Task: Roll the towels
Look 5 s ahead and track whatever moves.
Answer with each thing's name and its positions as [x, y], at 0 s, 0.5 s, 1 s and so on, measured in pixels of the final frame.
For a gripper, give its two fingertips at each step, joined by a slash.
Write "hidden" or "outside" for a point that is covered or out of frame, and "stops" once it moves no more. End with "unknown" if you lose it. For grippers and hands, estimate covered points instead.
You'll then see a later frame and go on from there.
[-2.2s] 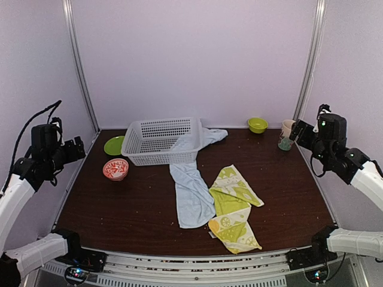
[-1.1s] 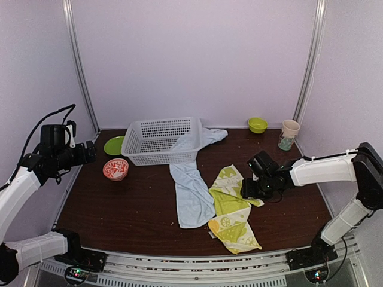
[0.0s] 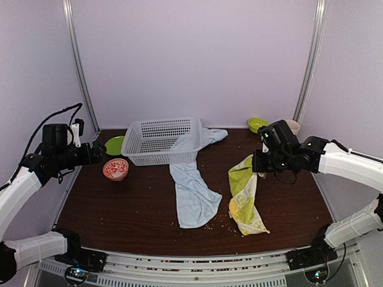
green and white patterned towel: [245, 197] [242, 169] [232, 182] [234, 191] [235, 192] [235, 192] [237, 192] [238, 193] [237, 193] [236, 194] [235, 196]
light blue towel: [193, 176] [193, 176] [193, 176] [193, 176] [193, 176] [193, 176] [194, 176] [198, 168] [220, 157] [240, 146] [233, 139]
white plastic basket: [163, 141] [163, 141] [163, 141] [163, 141] [163, 141] [163, 141] [161, 140] [144, 141] [149, 137] [154, 134] [153, 137]
red patterned bowl: [116, 169] [116, 169] [116, 169] [116, 169] [116, 169] [116, 169] [116, 169] [110, 173] stops
green plate: [116, 145] [116, 145] [116, 145] [116, 145] [116, 145] [116, 145] [114, 146] [101, 149] stops
robot's left gripper: [86, 152]/[106, 149] [86, 152]/[106, 149] [91, 153]/[111, 152] [111, 151]/[131, 151] [130, 143]/[151, 147] [146, 146]/[163, 156] [154, 152]/[162, 158] [156, 148]/[157, 149] [158, 145]/[159, 146] [164, 142]/[166, 144] [168, 147]/[170, 149]
robot's right gripper: [254, 162]/[255, 162] [239, 151]/[240, 151] [233, 173]/[238, 173] [206, 174]/[219, 172] [190, 197]/[203, 192] [197, 194]/[205, 191] [203, 191]/[204, 191] [209, 165]/[209, 165] [233, 129]/[234, 129] [259, 113]/[259, 113] [262, 108]/[262, 108]

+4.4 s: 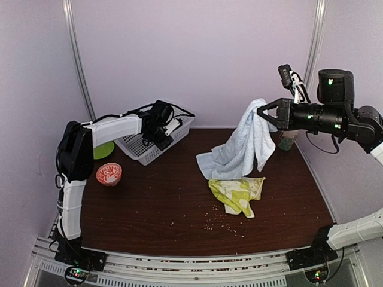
light blue towel: [241, 147] [234, 140] [227, 133] [227, 122] [237, 104] [245, 94] [234, 125] [227, 101] [223, 126] [223, 146] [224, 146]
white plastic basket: [154, 134] [153, 137] [153, 140] stops
robot's left gripper: [164, 142]/[165, 143] [169, 145]/[170, 147] [159, 131]/[174, 143] [117, 116]/[140, 121] [97, 145]/[119, 147] [100, 148]/[123, 150] [106, 152]/[127, 154] [104, 151]/[126, 153] [107, 153]/[128, 156] [109, 155]/[132, 159] [114, 154]/[135, 155]
robot's right gripper: [258, 111]/[259, 111] [262, 109]/[263, 109] [251, 87]/[251, 87] [195, 118]/[195, 118] [208, 131]/[208, 131] [245, 54]/[245, 54] [225, 123]/[225, 123] [238, 40]/[238, 41] [236, 76]/[237, 77] [230, 104]/[250, 110] [254, 167]/[269, 170]

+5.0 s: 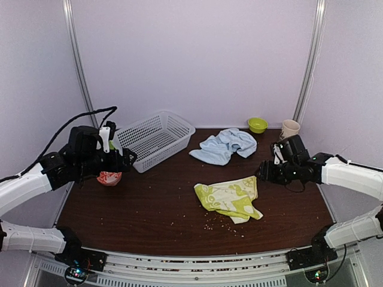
green and white patterned towel: [230, 198] [236, 188] [242, 179] [273, 121] [263, 150] [252, 180] [244, 195] [243, 192] [243, 189] [242, 193] [242, 198]
robot's left gripper: [115, 155]/[137, 156] [133, 167]/[155, 170] [132, 161]/[154, 163] [120, 141]/[142, 144] [125, 147]/[145, 151] [175, 179]/[194, 192] [189, 185]/[208, 200] [160, 173]/[181, 186] [171, 181]/[192, 194] [180, 182]/[200, 195] [180, 183]/[201, 197]
robot's right gripper: [255, 173]/[268, 176] [249, 177]/[258, 179] [256, 149]/[257, 149] [271, 78]/[271, 78] [234, 130]/[234, 130] [278, 106]/[279, 106] [263, 127]/[263, 127] [241, 104]/[241, 104] [265, 138]/[265, 138] [272, 151]/[273, 151] [270, 159]/[284, 163]

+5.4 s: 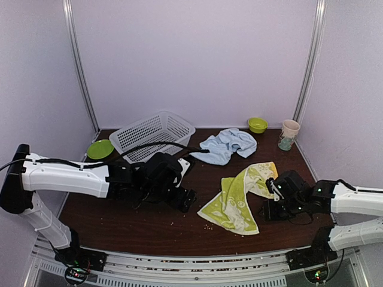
green and white patterned towel: [242, 198] [240, 198] [237, 197] [238, 196] [240, 194] [241, 194] [242, 194] [242, 190] [235, 189] [230, 190] [228, 190]
robot's left gripper: [177, 185]/[198, 198] [174, 190]/[194, 204] [161, 192]/[182, 205] [181, 194]/[199, 208] [226, 224]/[235, 238] [227, 226]/[236, 237] [223, 227]/[230, 237] [205, 225]/[205, 225] [186, 200]/[186, 200] [181, 195]/[181, 195] [178, 192]/[178, 192]
robot's right gripper: [257, 213]/[266, 213] [247, 228]/[252, 228] [195, 217]/[201, 217] [243, 181]/[252, 183] [275, 184]/[284, 186] [278, 182]/[287, 184] [279, 180]/[287, 182] [280, 179]/[288, 181] [274, 176]/[283, 180] [267, 162]/[275, 166] [264, 161]/[273, 165]

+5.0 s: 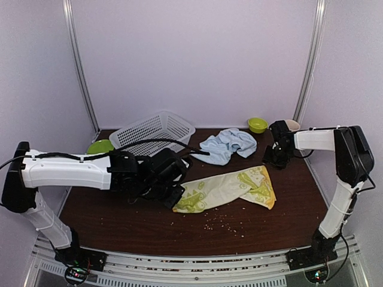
green and white patterned towel: [228, 190] [220, 193] [212, 196] [209, 197] [209, 198] [209, 198] [209, 199] [208, 201] [208, 202] [209, 200] [210, 190]
robot's left gripper: [177, 192]/[177, 192] [156, 204]/[156, 205] [154, 205]/[154, 205] [154, 203]/[154, 204] [154, 203]/[154, 203] [153, 203]/[154, 203] [153, 203]/[154, 203] [154, 203]/[154, 203] [155, 204]/[155, 204] [155, 204]/[156, 204] [153, 184]/[153, 185]
robot's right gripper: [264, 162]/[273, 166] [255, 170]/[265, 175] [247, 165]/[257, 170] [243, 172]/[252, 175] [244, 169]/[255, 172] [244, 171]/[251, 172] [245, 173]/[255, 176] [245, 174]/[255, 178] [246, 177]/[254, 181] [250, 180]/[251, 181] [263, 154]/[263, 154]

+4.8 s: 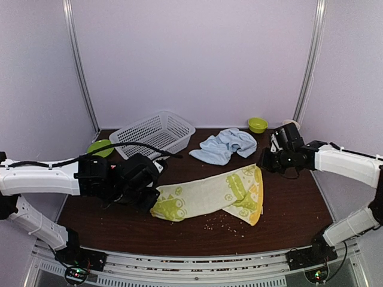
green and white patterned towel: [211, 195] [209, 181] [209, 198] [210, 199] [211, 200] [212, 201] [211, 205] [211, 210] [210, 213] stops
robot's left gripper: [154, 194]/[154, 195] [131, 159]/[131, 159] [124, 168]/[124, 168] [155, 176]/[156, 176] [157, 175]/[157, 175] [154, 179]/[154, 179] [152, 186]/[152, 187] [147, 196]/[147, 196] [146, 202]/[146, 202] [138, 205]/[150, 211] [137, 194]/[150, 199]
robot's right gripper: [258, 164]/[258, 164] [290, 149]/[290, 149] [295, 161]/[295, 161] [272, 175]/[272, 175] [272, 169]/[272, 169] [271, 168]/[271, 168] [274, 181]/[274, 182] [274, 187]/[274, 187] [272, 197]/[272, 197] [265, 203]/[277, 205] [264, 197]/[274, 199]

